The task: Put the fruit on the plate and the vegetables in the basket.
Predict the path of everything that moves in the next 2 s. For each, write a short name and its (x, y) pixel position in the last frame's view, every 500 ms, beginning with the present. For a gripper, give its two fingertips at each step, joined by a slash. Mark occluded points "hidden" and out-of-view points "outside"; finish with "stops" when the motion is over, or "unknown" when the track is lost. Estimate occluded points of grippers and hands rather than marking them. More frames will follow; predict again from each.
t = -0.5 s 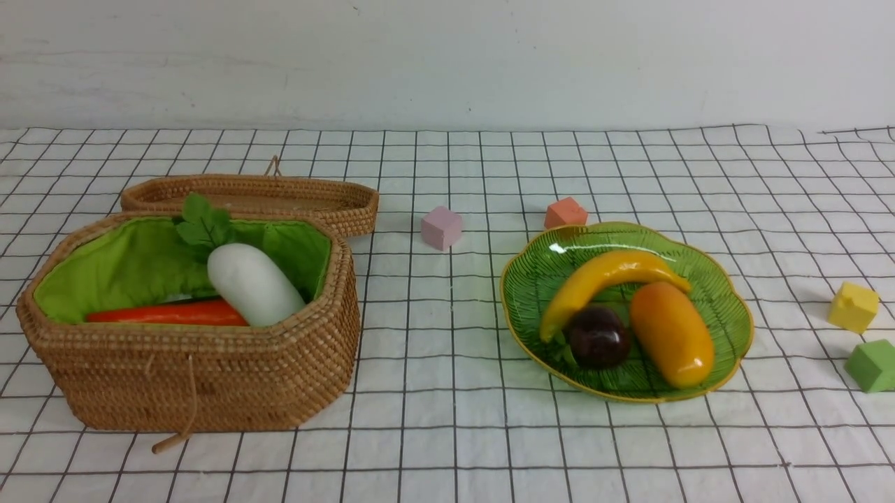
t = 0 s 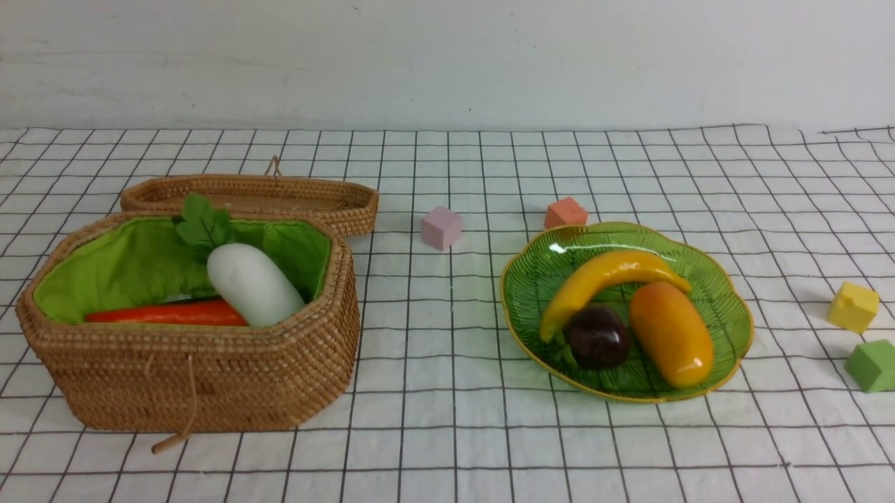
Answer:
robot's left gripper: outside (64, 486)/(67, 486) outside stops

